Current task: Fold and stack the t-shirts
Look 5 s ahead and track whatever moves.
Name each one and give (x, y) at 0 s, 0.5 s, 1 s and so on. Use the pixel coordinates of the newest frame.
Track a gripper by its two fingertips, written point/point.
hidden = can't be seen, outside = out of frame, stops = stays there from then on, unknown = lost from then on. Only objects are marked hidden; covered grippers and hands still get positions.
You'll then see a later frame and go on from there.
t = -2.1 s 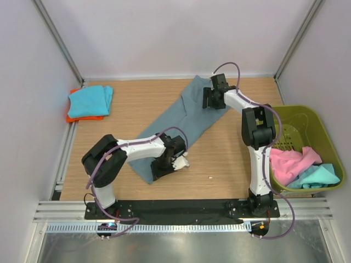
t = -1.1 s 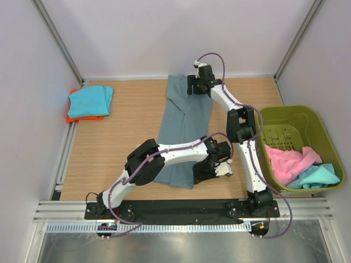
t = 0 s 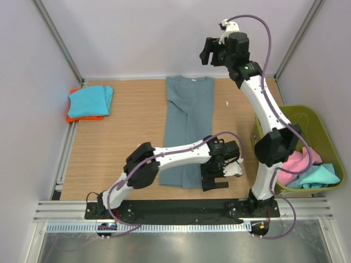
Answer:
grey-blue t-shirt: (188, 133) (188, 133) (188, 133) (188, 133) (188, 133) (188, 133) (188, 130) (188, 117) (189, 112) (189, 109) (189, 107)
robot's left gripper: (204, 173)/(206, 191) (175, 138)/(187, 148) (154, 177)/(165, 172) (159, 175)/(168, 170) (159, 179)/(165, 175) (160, 180)/(163, 178) (161, 176)/(161, 176) (163, 139)/(163, 139) (168, 116)/(168, 116) (171, 105)/(171, 105) (161, 106)/(170, 103)
robot's right gripper: (201, 56)/(216, 55) (222, 111)/(235, 118) (211, 169)/(223, 179) (204, 177)/(215, 186) (203, 183)/(211, 189) (203, 186)/(209, 189) (210, 178)/(210, 179) (209, 147)/(209, 147) (210, 123)/(211, 123) (208, 110)/(208, 111) (210, 107)/(216, 112)

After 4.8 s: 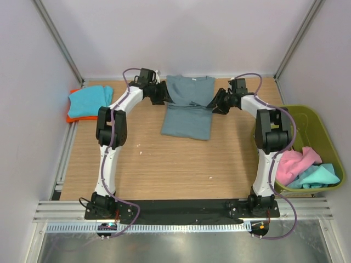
grey-blue t-shirt: (189, 107) (189, 107) (189, 107) (189, 107) (189, 109) (187, 116) (186, 120) (186, 112) (185, 105) stops
robot's left gripper: (165, 104)/(172, 101) (156, 129)/(166, 124) (160, 135)/(169, 129) (164, 134)/(168, 131) (167, 134)/(167, 134) (172, 139)/(172, 139) (168, 146)/(168, 146) (169, 92)/(170, 92) (155, 87)/(171, 88) (149, 102)/(161, 99) (159, 103)/(168, 98)
robot's right gripper: (207, 107)/(213, 111) (208, 134)/(213, 139) (202, 138)/(208, 144) (204, 138)/(208, 141) (206, 137)/(207, 138) (211, 136)/(212, 136) (212, 140)/(213, 141) (207, 92)/(208, 93) (204, 86)/(214, 92) (196, 98)/(205, 105) (195, 102)/(205, 109)

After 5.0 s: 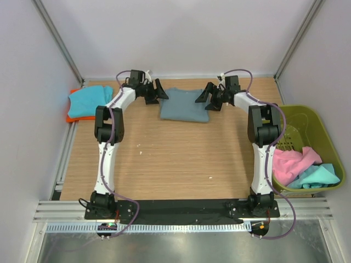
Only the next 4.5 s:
grey-blue t-shirt: (185, 105) (185, 105) (171, 107) (141, 108) (118, 104) (94, 97) (92, 98) (91, 102) stops
robot's left gripper: (160, 103)/(169, 98) (170, 102)/(170, 102) (162, 103)/(162, 103) (126, 91)/(126, 91) (106, 87)/(107, 87) (82, 77)/(83, 77) (64, 72)/(76, 76) (116, 55)/(135, 64) (133, 71)/(154, 76) (122, 73)/(145, 74)
robot's right gripper: (195, 102)/(205, 109) (195, 103)/(204, 109) (208, 87)/(222, 90) (224, 99)/(239, 103) (235, 101)/(247, 110) (240, 103)/(250, 113) (249, 104)/(258, 115) (252, 107)/(263, 117) (244, 90)/(262, 94) (214, 78)/(234, 78)

